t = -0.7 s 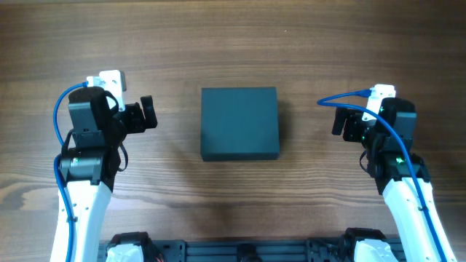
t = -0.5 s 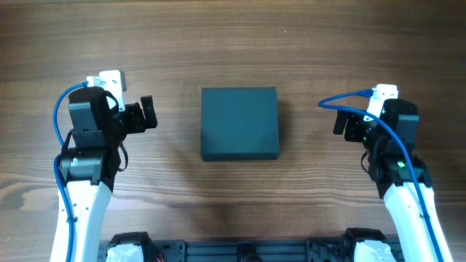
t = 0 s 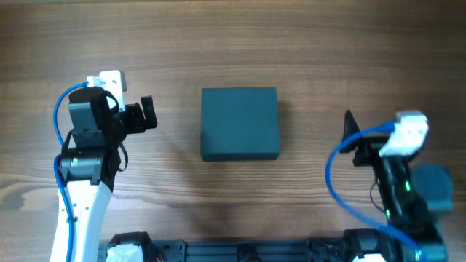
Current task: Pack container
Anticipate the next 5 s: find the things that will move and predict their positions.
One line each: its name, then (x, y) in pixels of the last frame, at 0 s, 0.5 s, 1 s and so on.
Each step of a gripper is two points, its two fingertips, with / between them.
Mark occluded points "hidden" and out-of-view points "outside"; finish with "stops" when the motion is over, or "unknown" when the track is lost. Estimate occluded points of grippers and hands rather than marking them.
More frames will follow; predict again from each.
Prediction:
robot's right gripper: (348, 112)/(394, 110) (343, 135)/(390, 127) (337, 128)/(381, 124) (332, 132)/(373, 128) (332, 132)/(373, 128) (333, 132)/(374, 128) (334, 132)/(375, 129) (335, 134)/(376, 133) (331, 136)/(371, 132) stops

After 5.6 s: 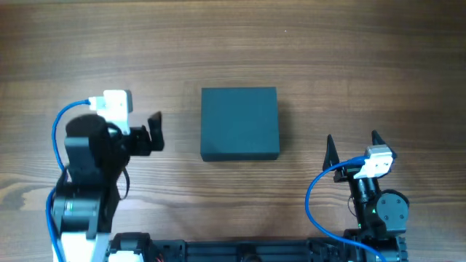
robot's left gripper: (118, 113)/(160, 115) (130, 137)/(171, 144) (119, 143)/(157, 141) (111, 149)/(148, 142) (130, 144)/(168, 148) (141, 143)/(178, 154) (141, 142)/(178, 154) (138, 142)/(176, 152) stops

